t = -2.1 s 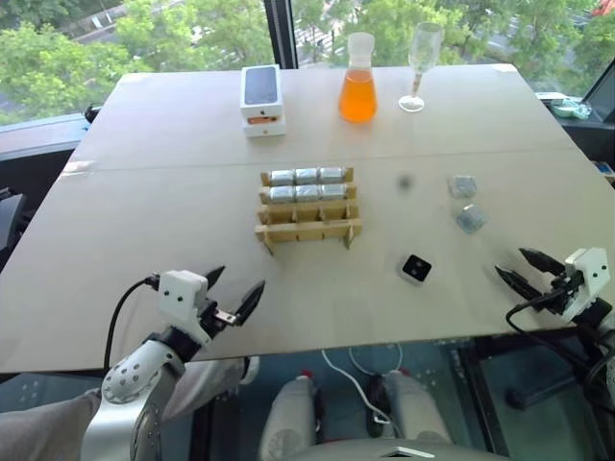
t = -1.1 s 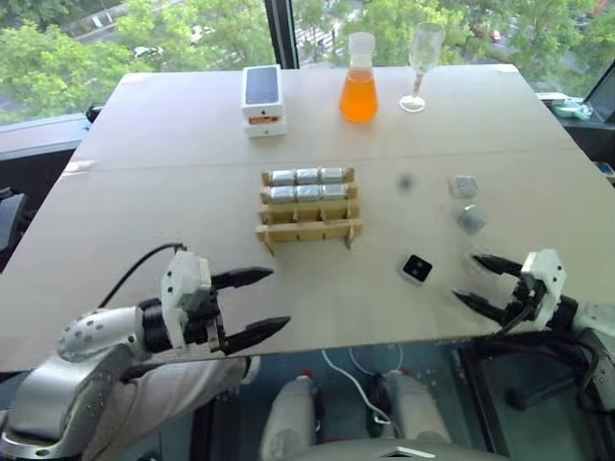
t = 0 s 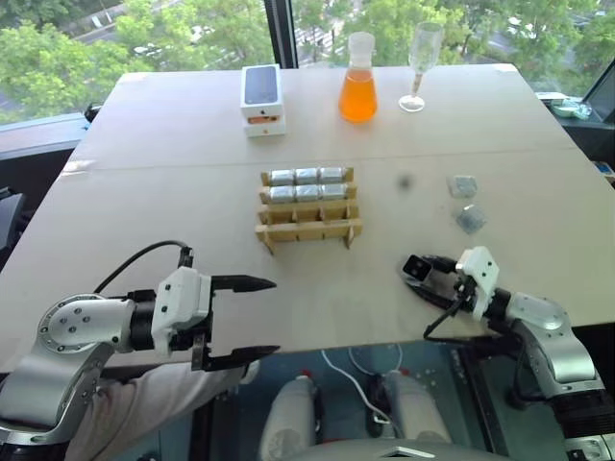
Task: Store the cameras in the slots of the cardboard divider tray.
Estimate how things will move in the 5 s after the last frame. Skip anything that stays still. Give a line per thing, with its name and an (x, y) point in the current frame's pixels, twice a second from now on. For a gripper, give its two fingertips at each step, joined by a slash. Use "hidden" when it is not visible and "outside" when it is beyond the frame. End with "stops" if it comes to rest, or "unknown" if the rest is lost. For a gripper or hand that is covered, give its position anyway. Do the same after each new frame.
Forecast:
small silver camera with black face: (416, 269) (372, 255) (325, 243) (313, 253) (311, 253) (298, 238) (275, 203) (276, 211) (278, 213) (276, 215) (273, 216)
left gripper: (277, 285)/(281, 348) (291, 239)/(300, 287) (307, 200)/(320, 235) (307, 229)/(315, 262) (311, 238)/(312, 258) (302, 226)/(303, 243) (274, 190)/(283, 208) (277, 198)/(283, 216) (280, 196)/(286, 217) (281, 179)/(286, 210) (284, 185)/(290, 225)
right gripper: (404, 280)/(422, 256) (368, 267)/(371, 242) (329, 255)/(317, 228) (317, 262)/(306, 240) (314, 263)/(302, 238) (326, 270)/(319, 228) (376, 283)/(396, 239) (385, 293)/(410, 254) (386, 289)/(412, 251) (403, 260)/(432, 226) (436, 224)/(470, 198)

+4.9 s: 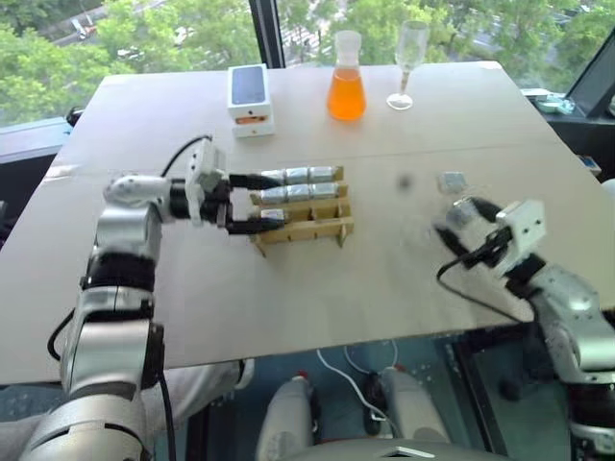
small plastic-wrapped silver camera: (461, 213) (464, 214) (465, 214) (457, 206) (409, 196) (320, 204) (301, 211) (304, 212) (304, 214) (296, 215) (296, 215)
left gripper: (282, 183)/(285, 223) (292, 192)/(308, 234) (302, 200)/(324, 241) (298, 203)/(320, 246) (271, 211)/(299, 248) (240, 236)/(279, 263) (232, 235)/(275, 261) (238, 229)/(280, 256) (250, 217)/(290, 247) (263, 214)/(300, 246) (263, 214)/(300, 248)
right gripper: (433, 226)/(468, 198) (448, 219)/(478, 198) (455, 216)/(482, 200) (455, 212)/(467, 203) (409, 203)/(420, 192) (324, 212)/(330, 194) (316, 201)/(323, 181) (334, 175)/(345, 149) (389, 145)/(411, 126) (438, 179)/(455, 174) (440, 184)/(457, 180)

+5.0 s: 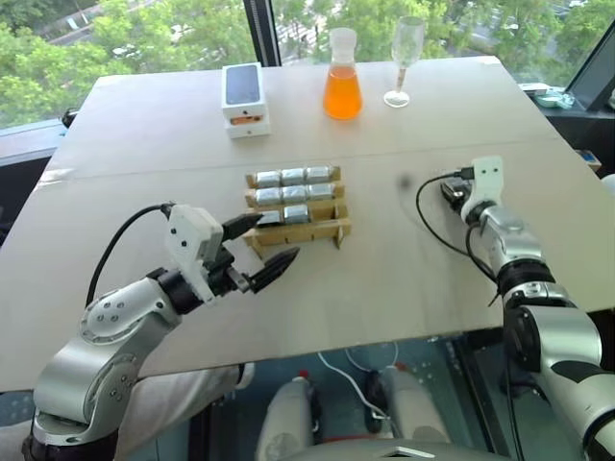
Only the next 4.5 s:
small plastic-wrapped silver camera: (451, 185) (410, 177) (379, 196) (348, 216) (323, 232) (317, 196) (320, 193) (323, 203) (327, 213) (326, 215)
left gripper: (263, 214)/(300, 248) (282, 208)/(309, 243) (295, 210)/(316, 239) (309, 213)/(322, 235) (320, 216)/(327, 233) (314, 181)/(322, 201) (318, 178)/(325, 197) (322, 188)/(329, 206) (326, 198)/(332, 215) (336, 176)/(336, 206)
right gripper: (440, 184)/(457, 180) (404, 186)/(411, 159) (375, 205)/(375, 179) (347, 223)/(338, 198) (325, 239)/(305, 211) (351, 242)/(360, 195) (374, 252)/(396, 207) (387, 262)/(413, 221) (400, 273)/(430, 236) (402, 274)/(432, 238)

